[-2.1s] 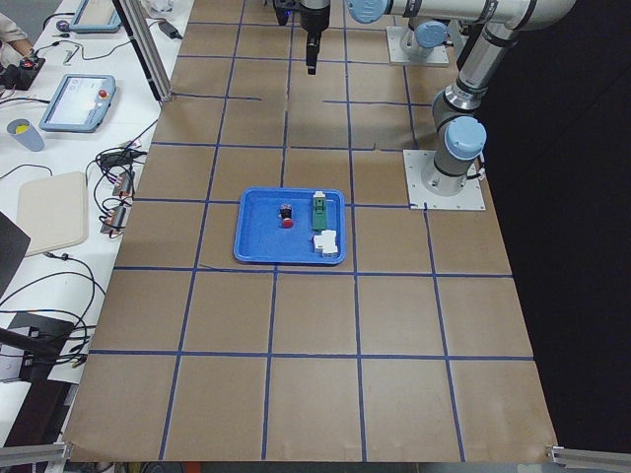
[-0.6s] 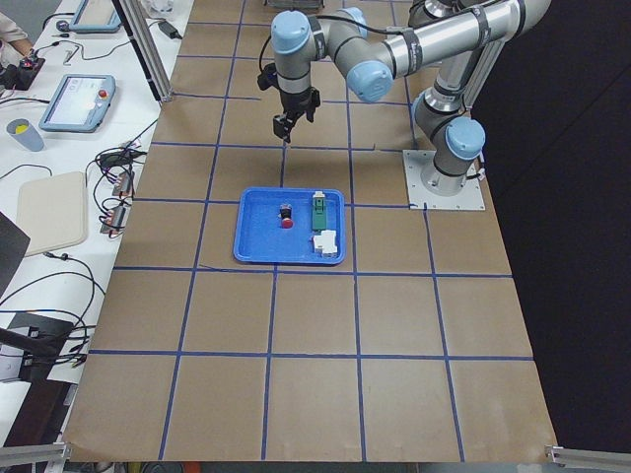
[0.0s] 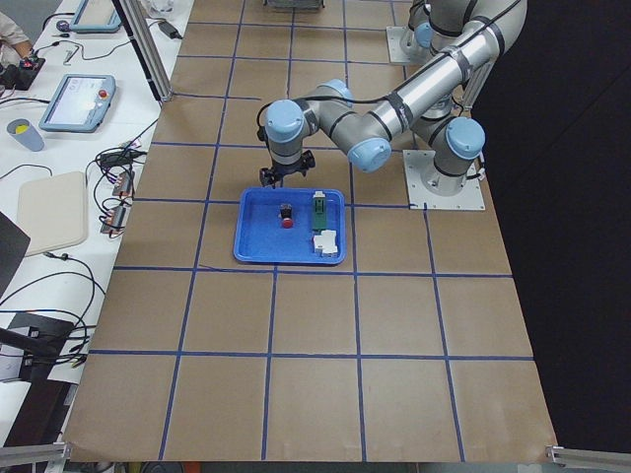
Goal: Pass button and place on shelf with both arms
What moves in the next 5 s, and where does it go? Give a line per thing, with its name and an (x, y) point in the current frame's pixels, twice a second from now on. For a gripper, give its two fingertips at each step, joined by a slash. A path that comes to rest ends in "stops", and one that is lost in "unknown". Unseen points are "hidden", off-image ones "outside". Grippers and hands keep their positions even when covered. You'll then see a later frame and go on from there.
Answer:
robot's left gripper: (276, 185)/(303, 174) (273, 209)/(300, 205) (275, 219)/(300, 216) (279, 221)/(300, 219) (282, 219)/(294, 218) (275, 195)/(287, 194) (270, 135)/(281, 134) (279, 77)/(290, 77) (293, 42)/(304, 41) (305, 21)/(316, 21) (309, 13)/(321, 13)

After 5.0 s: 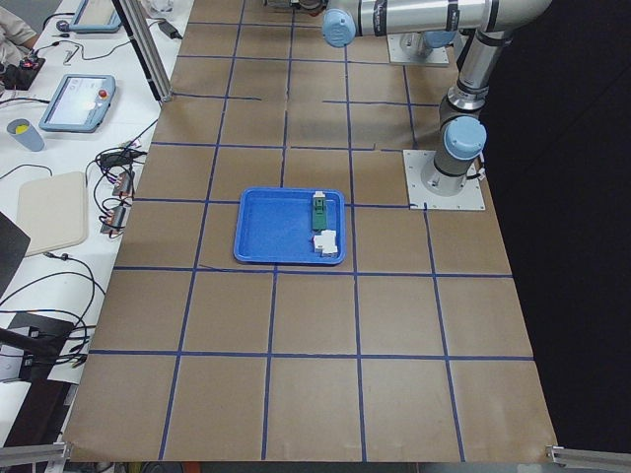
robot's left gripper: (309, 13)/(321, 13) (309, 11)/(321, 11) (309, 12)/(320, 11) (309, 11)/(320, 10) (311, 10)/(322, 9) (314, 9)/(325, 9) (315, 8)/(327, 8) (306, 10)/(331, 5) (300, 24)/(324, 15) (297, 45)/(318, 33) (295, 59)/(314, 47)
robot's right gripper: outside outside outside (307, 2)/(332, 2) (307, 2)/(332, 2) (310, 4)/(330, 3) (314, 5)/(326, 5) (314, 5)/(325, 5) outside outside outside

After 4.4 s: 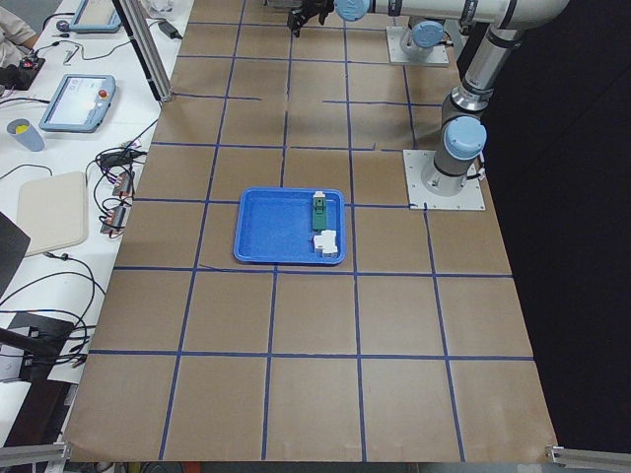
robot's left gripper: (297, 41)/(319, 30) (295, 58)/(315, 46) (293, 66)/(311, 52) (304, 79)/(315, 63) (321, 78)/(322, 60) (324, 78)/(325, 60) (312, 79)/(313, 60) stops

